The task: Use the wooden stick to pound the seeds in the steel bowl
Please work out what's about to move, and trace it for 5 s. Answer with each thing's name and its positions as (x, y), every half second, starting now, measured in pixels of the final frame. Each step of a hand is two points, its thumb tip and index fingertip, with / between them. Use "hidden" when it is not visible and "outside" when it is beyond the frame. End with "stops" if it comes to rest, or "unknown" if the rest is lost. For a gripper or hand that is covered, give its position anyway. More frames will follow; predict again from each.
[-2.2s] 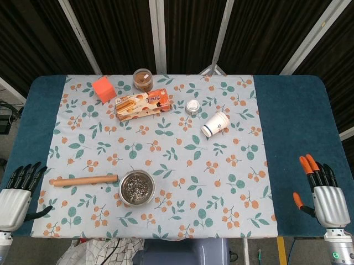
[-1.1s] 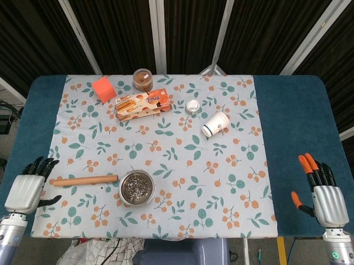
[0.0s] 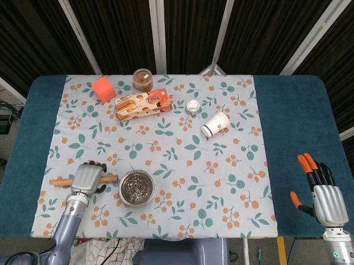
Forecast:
wooden stick: (86, 181) (86, 181) (87, 188) (78, 184) (82, 172) (102, 164) (121, 169) (133, 176) (139, 177) (139, 178) (140, 181)
left robot hand: (105, 185)/(105, 168) (112, 185)/(112, 171) (114, 183)/(112, 171) (106, 176)/(103, 165) (104, 167)/(100, 156) (115, 160)/(110, 149) (127, 167)/(124, 155) (137, 176)/(135, 163) (142, 178)/(141, 166) (143, 180)/(141, 168) (143, 183)/(142, 171)

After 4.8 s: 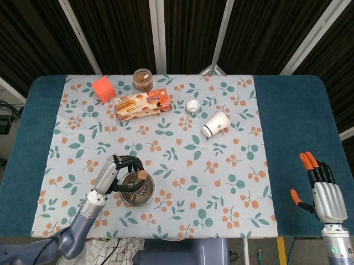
wooden stick: (140, 179) (140, 182) (142, 182) (141, 182) (139, 184) (138, 186) (138, 187) (139, 184) (138, 181) (124, 165) (102, 151)
left robot hand: (144, 181)/(142, 169) (144, 184)/(142, 171) (146, 184)/(145, 172) (145, 184)/(144, 172) (143, 186)/(141, 174) (142, 188)/(140, 176) (142, 189)/(140, 177) (143, 187)/(142, 175) (142, 187)/(140, 174) (138, 171)/(136, 160) (123, 155)/(122, 144)

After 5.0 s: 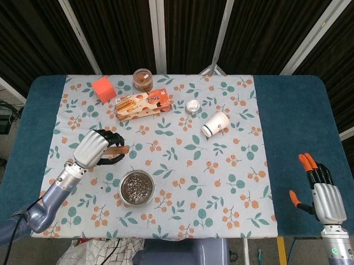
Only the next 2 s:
left robot hand: (123, 155)/(122, 144) (119, 155)/(120, 144) (118, 155)/(121, 142) (114, 162)/(118, 136) (76, 187)/(74, 150)

